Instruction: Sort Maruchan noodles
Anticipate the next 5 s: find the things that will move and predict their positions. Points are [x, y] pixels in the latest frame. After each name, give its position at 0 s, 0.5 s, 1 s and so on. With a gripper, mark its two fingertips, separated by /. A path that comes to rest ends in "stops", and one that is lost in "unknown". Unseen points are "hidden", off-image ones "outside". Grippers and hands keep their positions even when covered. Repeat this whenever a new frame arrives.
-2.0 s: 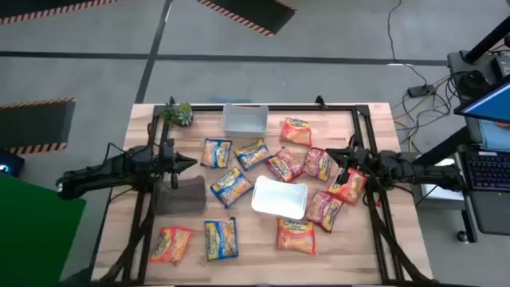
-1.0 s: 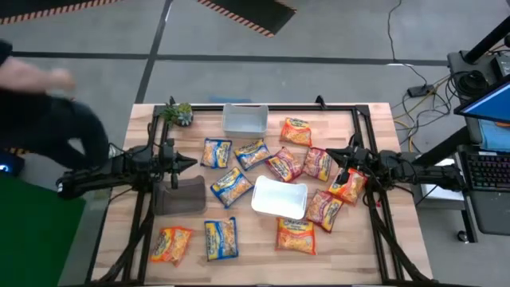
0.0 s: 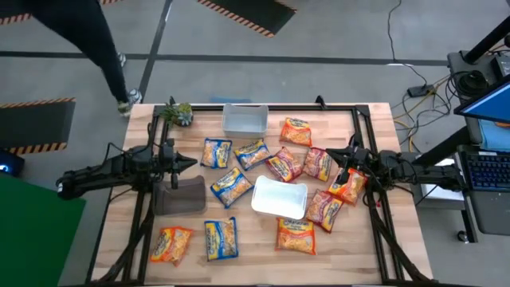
robot's left gripper: [197, 162]/[197, 162] [197, 162]/[197, 162] [197, 160]/[197, 160] [187, 135]/[187, 135] [169, 105]/[169, 105] [221, 134]/[221, 134] [223, 159]/[223, 159] [225, 149]/[230, 152] [218, 150]/[228, 156] [219, 153]/[227, 158] [224, 157]/[224, 157]
robot's right gripper: [323, 152]/[323, 152] [323, 152]/[323, 152] [339, 131]/[339, 131] [351, 104]/[351, 104] [357, 86]/[357, 86] stops

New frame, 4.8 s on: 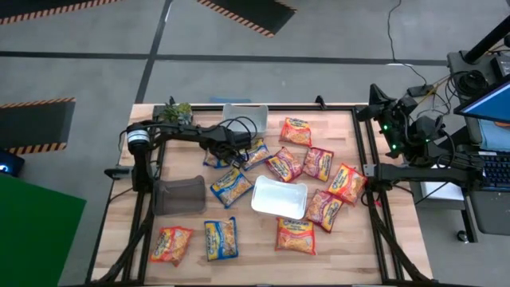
blue noodle packet: [218, 153] [223, 151] [251, 111] [254, 113] [257, 115] stops
robot's left gripper: [222, 155]/[226, 158] [225, 150]/[225, 150] [248, 107]/[248, 107] [258, 103]/[258, 103] [260, 111]/[260, 111] [257, 112]/[259, 112] [260, 107]/[263, 107] [260, 99]/[262, 101] [249, 88]/[251, 91] [249, 91]/[251, 94] [249, 94]/[251, 96]
robot's right gripper: [357, 87]/[357, 87] [357, 87]/[357, 87] [357, 87]/[357, 87] [357, 87]/[357, 87] [357, 87]/[357, 87] [357, 87]/[357, 87] [357, 87]/[357, 87] [351, 87]/[351, 87] [319, 98]/[319, 98] [316, 112]/[316, 112] [312, 125]/[312, 125]

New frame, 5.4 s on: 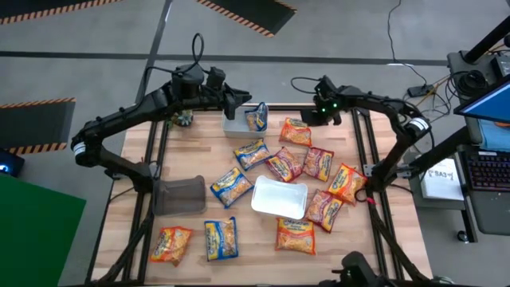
orange noodle packet: [296, 132] [296, 132] [293, 132] [292, 132] [294, 124] [297, 133] [300, 171] [301, 193] [300, 201] stops
robot's left gripper: [249, 94]/[251, 97] [248, 93]/[250, 96] [248, 93]/[251, 95] [248, 91]/[250, 93] [248, 92]/[250, 94] [248, 92]/[250, 95] [246, 100]/[248, 102] [246, 109]/[248, 112] [248, 117]/[250, 121] [247, 120]/[248, 124] [240, 131]/[241, 134]
robot's right gripper: [308, 124]/[310, 124] [302, 129]/[311, 130] [297, 131]/[304, 131] [300, 130]/[300, 130] [298, 114]/[298, 114] [302, 122]/[302, 122] [302, 169]/[302, 169] [300, 195]/[300, 195] [301, 199]/[301, 199] [297, 200]/[301, 198] [298, 174]/[305, 171]

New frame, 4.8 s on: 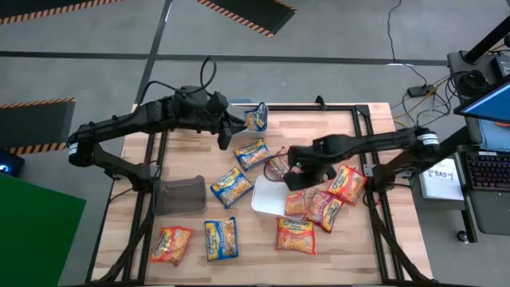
dark red noodle packet: [284, 165] [284, 165] [284, 165] [284, 166] [283, 163] [281, 159] [277, 145] [271, 121] [270, 113] [270, 111] [272, 109]
robot's left gripper: [244, 124]/[246, 127] [238, 143]/[240, 147] [243, 151]/[245, 154] [243, 149]/[245, 152] [249, 146]/[251, 149] [254, 139]/[256, 142] [244, 114]/[246, 118] [252, 103]/[254, 108] [254, 99]/[261, 112] [255, 98]/[263, 109] [262, 101]/[271, 111]
robot's right gripper: [298, 189]/[305, 187] [292, 146]/[299, 143] [294, 142]/[301, 139] [288, 158]/[294, 154] [282, 163]/[287, 160] [283, 160]/[283, 160] [279, 138]/[280, 138] [277, 112]/[277, 112] [278, 108]/[278, 108] stops

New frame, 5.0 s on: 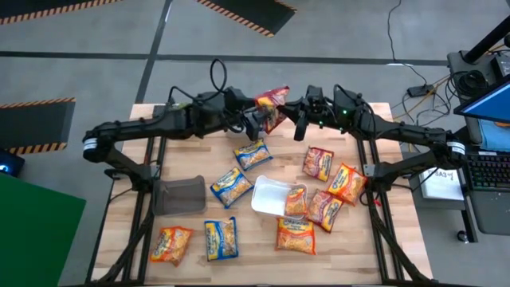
dark red noodle packet: [272, 109] [271, 110] [252, 116] [212, 161] [178, 199] [172, 201] [171, 196] [179, 189] [195, 191] [194, 197] [192, 200]
robot's left gripper: [262, 101]/[271, 111] [267, 107]/[268, 107] [246, 111]/[246, 111] [201, 155]/[202, 155] [177, 190]/[177, 190] [172, 194]/[172, 194] [171, 187]/[171, 187] [182, 179]/[182, 179] [198, 185]/[198, 185] [197, 191]/[197, 191] [194, 196]/[194, 196]
robot's right gripper: [277, 106]/[277, 106] [276, 108]/[276, 107] [277, 105]/[280, 100] [280, 100]/[285, 95] [277, 104]/[283, 99] stops

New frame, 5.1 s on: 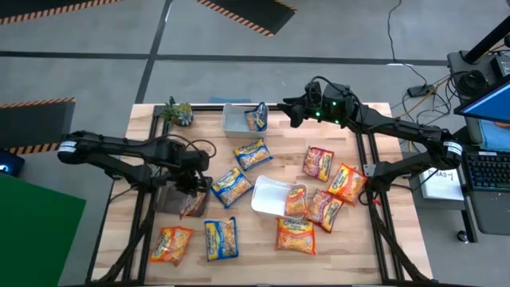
blue noodle packet: [253, 155] [253, 155] [253, 155] [253, 155] [253, 155] [252, 155] [252, 155] [261, 145] [264, 128] [254, 120] [248, 116]
robot's left gripper: [195, 196]/[195, 196] [203, 193]/[204, 194] [201, 192]/[208, 193] [206, 183]/[212, 184] [226, 153]/[229, 154] [226, 138]/[230, 140] [231, 128]/[235, 130] [233, 128]/[237, 129] [232, 110]/[236, 110] [227, 94]/[231, 93] [220, 85]/[223, 84]
robot's right gripper: [277, 104]/[283, 100] [277, 104]/[283, 100] [277, 104]/[283, 100] [274, 115]/[278, 115] [265, 144]/[273, 144] [259, 150]/[267, 149] [259, 148]/[259, 148] [258, 139]/[258, 139] [260, 119]/[260, 119] [257, 97]/[257, 97] [244, 87]/[244, 87]

